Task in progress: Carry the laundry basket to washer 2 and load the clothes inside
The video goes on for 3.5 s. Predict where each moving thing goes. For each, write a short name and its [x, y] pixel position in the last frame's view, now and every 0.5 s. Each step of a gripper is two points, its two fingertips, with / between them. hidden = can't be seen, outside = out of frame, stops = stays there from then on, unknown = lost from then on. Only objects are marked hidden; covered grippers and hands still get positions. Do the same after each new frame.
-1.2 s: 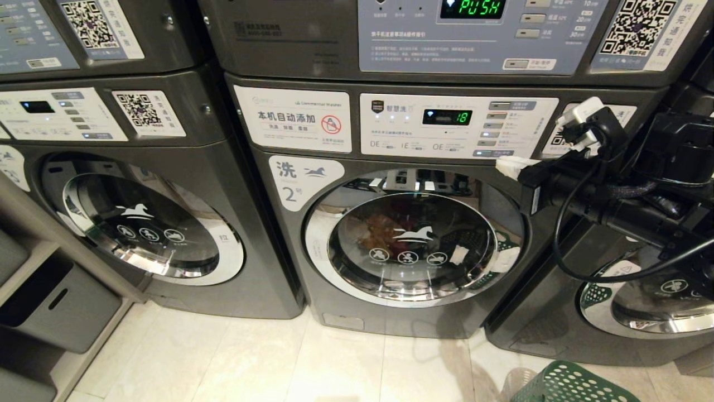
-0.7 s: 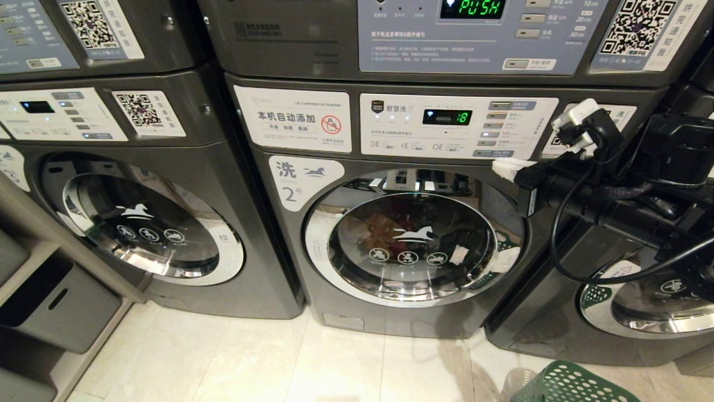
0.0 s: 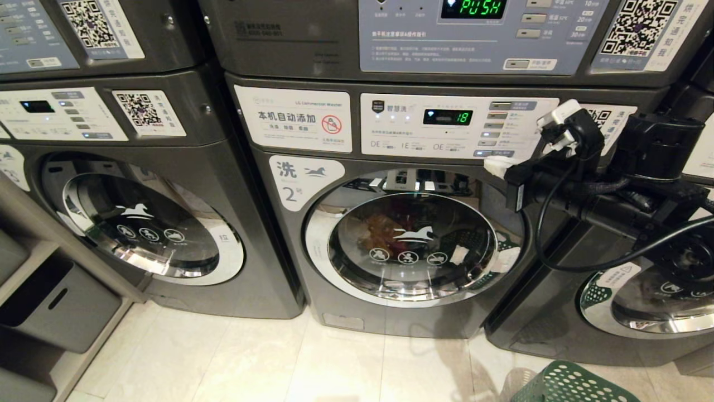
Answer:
robot's right gripper: [489, 160]/[491, 159] [484, 155]/[485, 154] [481, 155]/[482, 154] [485, 153]/[487, 152] [497, 156]/[499, 155] [500, 158]/[502, 157] [525, 187]/[526, 186] [670, 325]/[673, 325]

